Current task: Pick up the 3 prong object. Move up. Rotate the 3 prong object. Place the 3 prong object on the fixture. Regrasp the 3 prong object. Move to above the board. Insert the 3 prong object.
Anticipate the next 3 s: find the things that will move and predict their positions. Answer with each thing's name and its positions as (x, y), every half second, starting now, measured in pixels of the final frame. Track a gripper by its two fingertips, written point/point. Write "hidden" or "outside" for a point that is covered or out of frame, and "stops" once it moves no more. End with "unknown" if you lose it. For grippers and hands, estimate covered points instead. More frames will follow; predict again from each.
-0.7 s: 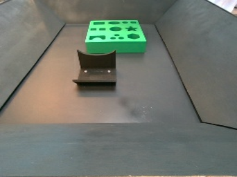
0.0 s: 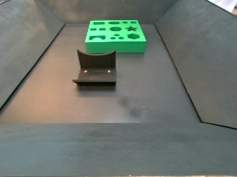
orange three-prong object: hidden hidden hidden (117, 9) (116, 18) (116, 23) (116, 24)
gripper: outside outside outside (115, 3)/(121, 5) (116, 13)/(120, 16) (115, 17)/(120, 20) (113, 24)/(119, 27)

